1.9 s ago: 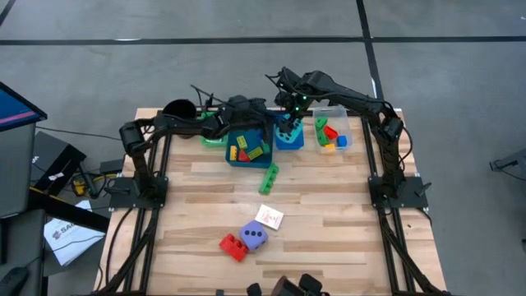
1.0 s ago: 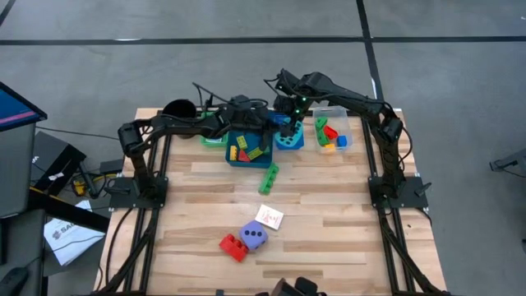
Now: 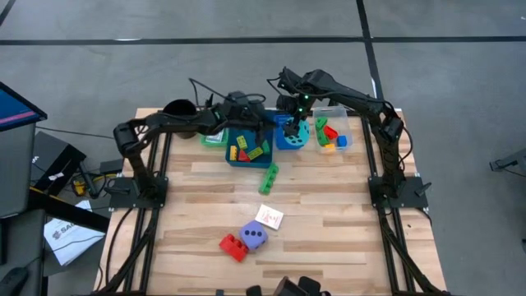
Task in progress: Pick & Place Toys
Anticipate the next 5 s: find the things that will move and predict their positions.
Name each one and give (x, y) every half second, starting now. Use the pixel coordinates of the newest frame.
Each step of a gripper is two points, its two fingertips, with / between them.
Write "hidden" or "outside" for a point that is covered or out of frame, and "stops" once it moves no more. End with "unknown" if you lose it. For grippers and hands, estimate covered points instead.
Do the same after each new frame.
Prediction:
turquoise foam die: (297, 132) (293, 134) (288, 142) (291, 149) stops
small blue basket: (289, 132) (288, 132) (288, 134) (291, 139) stops
robot's left gripper: (279, 126)/(279, 126) (282, 123)/(282, 123) (283, 136)/(283, 136) (278, 120)/(278, 120) (267, 105)/(267, 105) stops
robot's right gripper: (285, 137)/(291, 123) (283, 138)/(289, 124) (277, 136)/(282, 121) (277, 126)/(284, 113) (282, 130)/(288, 116) (287, 133)/(295, 119) (289, 132)/(291, 130) (290, 133)/(290, 133) (290, 141)/(290, 140) stops

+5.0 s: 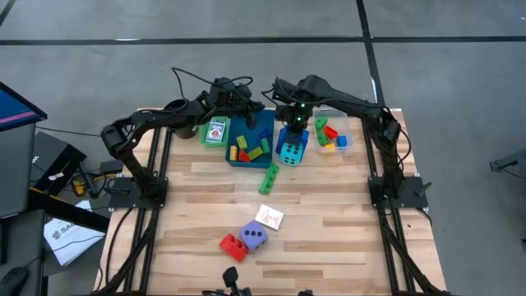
turquoise foam die: (292, 152) (293, 151) (295, 148) (295, 139) (295, 133) stops
small blue basket: (293, 142) (294, 141) (295, 139) (296, 135) (297, 132) stops
robot's left gripper: (264, 107)/(264, 107) (252, 92)/(252, 92) (250, 90)/(250, 90) (250, 90)/(250, 90) (255, 95)/(255, 95) (218, 100)/(218, 100) (202, 127)/(202, 127) (204, 141)/(203, 143) (203, 147)/(201, 149) (203, 152)/(200, 155) (203, 154)/(200, 156)
robot's right gripper: (292, 138)/(292, 138) (293, 141)/(293, 141) (301, 137)/(301, 137) (302, 122)/(302, 122) (283, 120)/(283, 120) (264, 124)/(264, 123) (253, 147)/(255, 143) (273, 182)/(275, 171) (282, 220)/(285, 211) (249, 237)/(250, 231) (237, 241)/(239, 237)

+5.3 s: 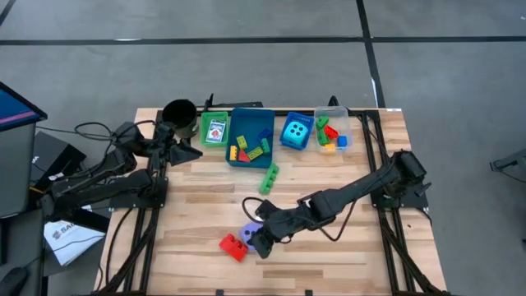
purple foam die: (253, 236) (253, 234) (253, 235) (253, 235) (253, 236) (253, 236) (254, 236) (254, 236) (274, 231) stops
white card box: (269, 217) (269, 217) (269, 217) (269, 217) (269, 217) (269, 217) (269, 217) (269, 216) (270, 209) (270, 201) (270, 201)
robot's right gripper: (248, 242)/(252, 237) (243, 246)/(246, 241) (252, 247)/(259, 243) (251, 257)/(263, 244) (246, 225)/(262, 213) (239, 222)/(255, 212) (250, 236)/(267, 229) (244, 249)/(260, 241) (275, 243)/(294, 233) (265, 238)/(284, 228) (265, 232)/(281, 219)

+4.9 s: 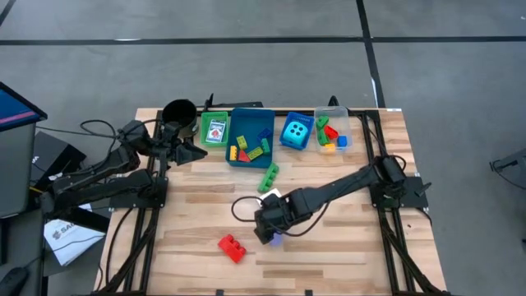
purple foam die: (273, 233) (273, 233) (272, 233) (272, 234) (272, 234) (274, 235) (281, 238) (282, 238) (283, 238) (284, 234) (287, 176)
robot's right gripper: (265, 233)/(282, 221) (267, 235)/(279, 217) (263, 233)/(274, 214) (263, 234)/(273, 215) (260, 238)/(267, 217) (261, 241)/(271, 222) (271, 239)/(281, 220) (272, 239)/(284, 223) (273, 237)/(282, 225) (275, 230)/(285, 218) (284, 176)/(298, 169)

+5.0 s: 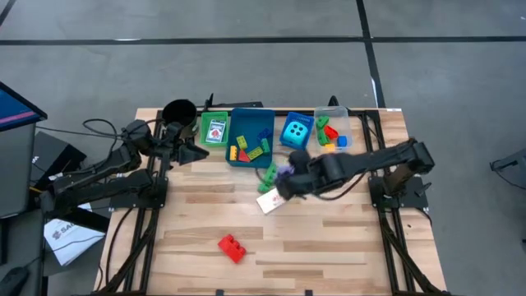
purple foam die: (287, 176) (302, 134) (314, 120) (330, 121) (336, 121) stops
robot's left gripper: (209, 154)/(207, 156) (210, 148)/(208, 150) (215, 137)/(215, 139) stops
robot's right gripper: (284, 176)/(298, 169) (293, 129)/(309, 123) (297, 114)/(305, 109) (300, 110)/(304, 109) (315, 116)/(320, 114) (324, 115)/(343, 107) (326, 110)/(346, 102) (328, 128)/(344, 116) (333, 125)/(343, 119) (339, 118)/(339, 118) (338, 118)/(339, 117)

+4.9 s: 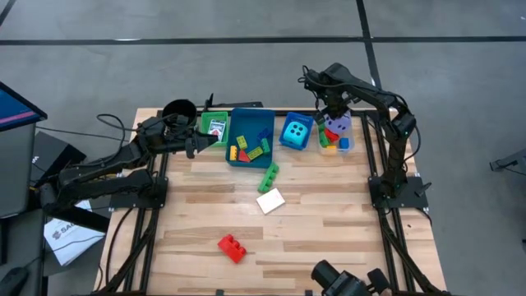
robot's right gripper: (339, 118)/(339, 118) (332, 120)/(344, 113) (330, 116)/(346, 109) (329, 126)/(344, 119) (334, 127)/(341, 124) (335, 125)/(340, 123) (332, 108)/(332, 108) (321, 102)/(322, 102) (323, 105)/(333, 93) (321, 106)/(330, 90) (327, 118)/(335, 102)

